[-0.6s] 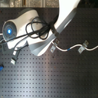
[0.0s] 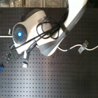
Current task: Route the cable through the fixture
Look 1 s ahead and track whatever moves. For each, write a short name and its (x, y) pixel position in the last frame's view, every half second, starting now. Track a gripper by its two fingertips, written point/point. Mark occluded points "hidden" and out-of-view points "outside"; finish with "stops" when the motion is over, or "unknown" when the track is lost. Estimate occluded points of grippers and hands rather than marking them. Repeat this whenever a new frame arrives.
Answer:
robot's right gripper: (33, 42)/(34, 41) (33, 39)/(34, 38) (30, 37)/(30, 37)

